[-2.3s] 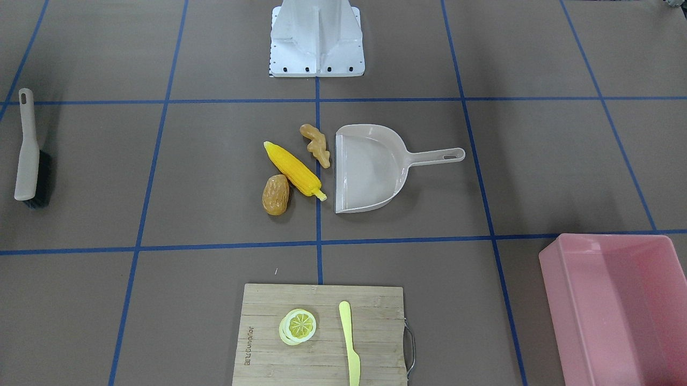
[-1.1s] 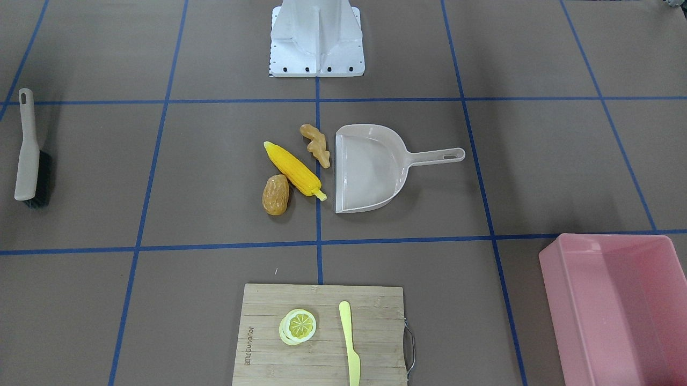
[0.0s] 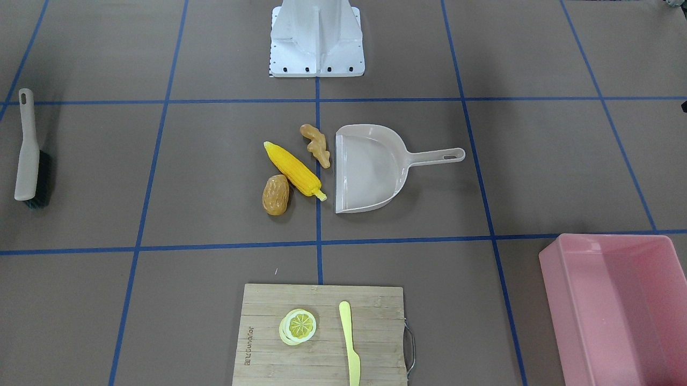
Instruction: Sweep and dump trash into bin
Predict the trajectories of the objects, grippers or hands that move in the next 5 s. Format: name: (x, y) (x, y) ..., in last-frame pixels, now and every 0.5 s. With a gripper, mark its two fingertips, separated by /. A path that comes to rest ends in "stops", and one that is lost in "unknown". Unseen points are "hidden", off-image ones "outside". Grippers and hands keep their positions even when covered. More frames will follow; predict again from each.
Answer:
robot's left gripper: outside/(681, 109) (659, 144)/(619, 121) (586, 161)/(550, 128) (522, 160)/(496, 122) (463, 153)/(449, 115) (436, 159)/(426, 123) (436, 160)/(428, 127) (436, 162)/(429, 129) (436, 164)/(429, 131) (440, 181)/(433, 149) (423, 180)/(414, 147)
robot's right gripper: outside outside outside outside outside (19, 116)/outside (34, 113)/outside (36, 113)/outside (43, 111)/(4, 115) (44, 112)/(4, 115) (48, 111)/(10, 114)

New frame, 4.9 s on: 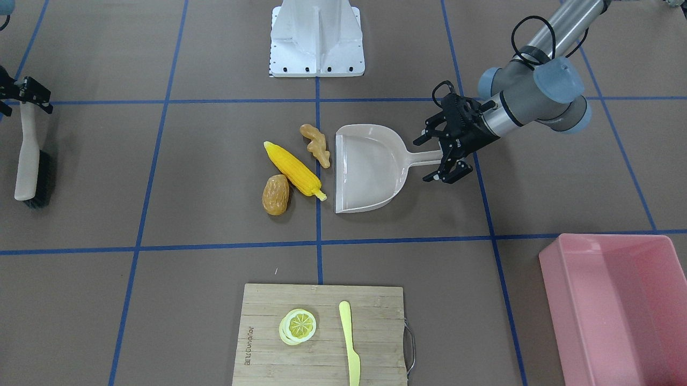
white brush with black bristles: (30, 157) (30, 155) (29, 154) (46, 153) (109, 150) (173, 148) (215, 144) (237, 139) (261, 135) (285, 132) (303, 132)
yellow corn cob: (294, 170) (294, 170) (294, 170) (294, 170) (294, 170) (294, 170) (294, 170) (294, 170) (299, 170) (310, 168) (328, 164)
tan ginger root: (316, 145) (316, 145) (316, 145) (316, 145) (316, 145) (316, 145) (316, 145) (316, 145) (317, 144) (321, 143) (333, 140)
robot's left gripper: (425, 180)/(416, 147) (424, 179)/(415, 146) (426, 179)/(417, 146) (421, 177)/(412, 145) (411, 173)/(404, 141) (409, 170)/(402, 139) (410, 171)/(402, 140) (412, 175)/(402, 144) stops
robot's right gripper: (48, 111)/(10, 114) (50, 110)/(13, 113) (39, 110)/(24, 112) (42, 105)/(31, 107) (97, 97)/(86, 101) (168, 97)/(157, 99) (222, 90)/(211, 92) (232, 90)/(221, 92) (255, 86)/(244, 88) (278, 86)/(268, 88) (296, 86)/(285, 88)

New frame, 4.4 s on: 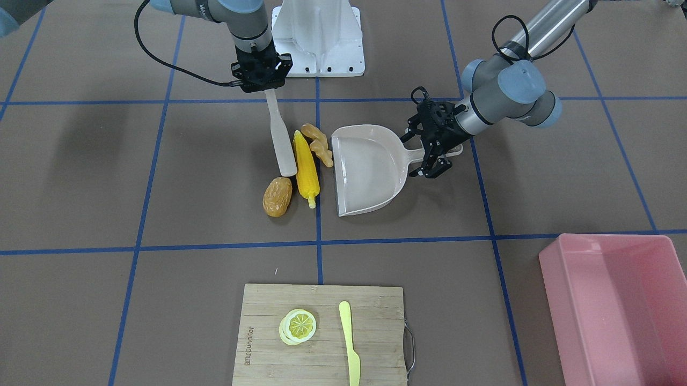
white brush with black bristles: (280, 132) (299, 132) (317, 132) (332, 134) (339, 140) (318, 153) (281, 169) (243, 185) (242, 185) (264, 174) (286, 164)
yellow corn cob: (306, 168) (324, 165) (342, 162) (357, 161) (363, 165) stops
tan ginger root: (318, 144) (330, 141) (342, 137) (353, 135) (358, 133) stops
brown potato: (277, 196) (277, 196) (277, 196) (277, 196) (277, 196) (277, 196) (277, 196) (277, 196) (285, 193) (299, 189) (313, 184)
robot's right gripper: (274, 86)/(263, 88) (291, 86)/(281, 88) (311, 86)/(300, 88) (326, 84)/(316, 86) (337, 85)/(326, 88) (325, 95)/(314, 97) (275, 116)/(263, 117) (226, 137)/(214, 138) (238, 132)/(227, 134) (260, 121)/(249, 123) (283, 112)/(273, 113)

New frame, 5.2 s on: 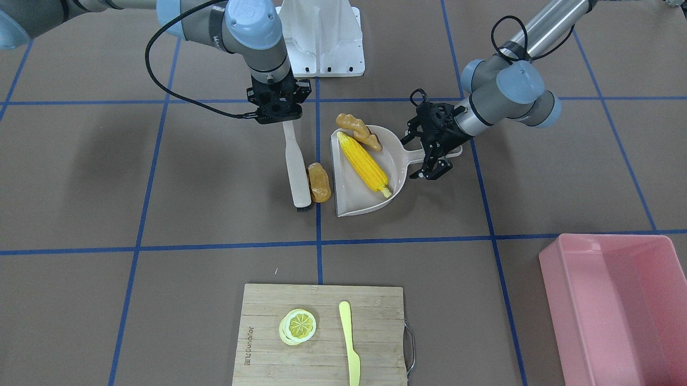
white brush with black bristles: (295, 160) (314, 162) (332, 163) (311, 170) (256, 180) (201, 191) (124, 205) (40, 216) (30, 193) (27, 174) (48, 168)
tan ginger root: (359, 131) (359, 131) (359, 132) (358, 132) (355, 132) (351, 133) (348, 134) (345, 135) (340, 128) (338, 127) (344, 141)
brown potato: (319, 182) (336, 183) (354, 183) (361, 185) (360, 188) (358, 191) (357, 193) (356, 193) (351, 187) (352, 185) (370, 195)
robot's left gripper: (411, 177)/(400, 146) (412, 178)/(401, 147) (412, 178)/(401, 147) (411, 178)/(401, 147) (411, 178)/(401, 147) (408, 175)/(399, 149) (403, 169)/(399, 156) (402, 168)/(398, 156) (400, 166)/(396, 154) (396, 157)/(393, 145) (413, 163)/(407, 151)
robot's right gripper: (291, 109)/(280, 111) (313, 116)/(302, 118) (331, 115)/(320, 117) (343, 109)/(333, 110) (321, 112)/(310, 114) (240, 118)/(228, 120) (129, 147)/(115, 148) (52, 155)/(38, 155) (24, 128)/(11, 128) (50, 118)/(38, 118) (67, 115)/(56, 115)

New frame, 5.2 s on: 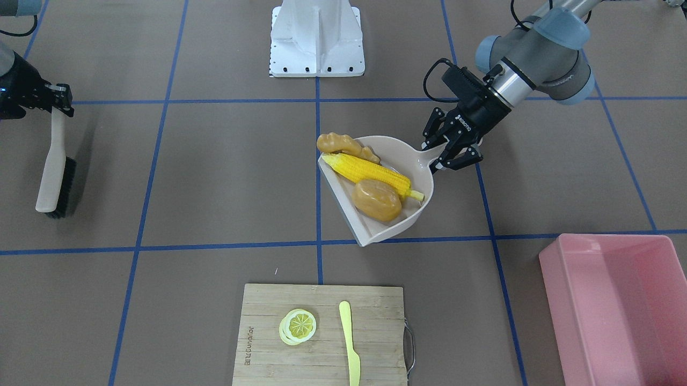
white brush with black bristles: (56, 165) (61, 164) (65, 162) (68, 161) stops
white dustpan: (386, 183) (430, 218) (491, 252) (557, 269) (615, 270) (612, 264) (607, 256) (604, 248) (590, 241) (574, 234) (558, 227)
yellow corn cob: (371, 175) (409, 212) (468, 248) (540, 271) (615, 283) (645, 292) (621, 306) (586, 322) stops
tan ginger root: (347, 147) (375, 188) (424, 233) (501, 254) (593, 253) hidden hidden (613, 321) stops
brown potato: (377, 199) (432, 239) (506, 273) (582, 286) (651, 284) hidden hidden hidden hidden hidden (639, 282)
robot's left gripper: (427, 176)/(418, 165) (458, 196)/(445, 185) (511, 217)/(493, 209) (554, 226)/(536, 220) (592, 223)/(581, 220) (590, 213)/(591, 215) (573, 204)/(580, 208) (573, 193)/(586, 198) (580, 194)/(589, 197) (568, 190)/(567, 187) (555, 187)/(544, 180)
robot's right gripper: (70, 114)/(59, 114) (74, 113)/(63, 113) (76, 112)/(65, 112) (78, 111)/(66, 111) (82, 108)/(58, 110) (82, 106)/(47, 108) (37, 117)/outside outside outside outside outside

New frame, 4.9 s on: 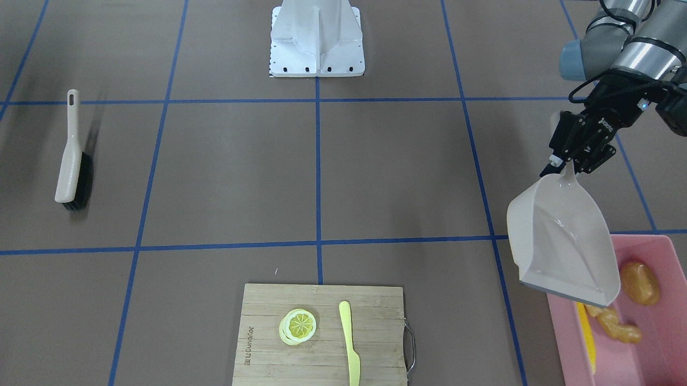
white dustpan: (561, 228) (536, 222) (502, 205) (453, 178) (401, 150) (392, 145) (389, 151) (384, 156) (380, 162) stops
robot's left gripper: (557, 187)/(547, 181) (551, 185)/(535, 175) (533, 178)/(517, 167) (484, 166)/(473, 154) (431, 146)/(426, 134) (425, 144)/(423, 132) (423, 155)/(423, 143) (417, 162)/(416, 149) (413, 170)/(411, 157) stops

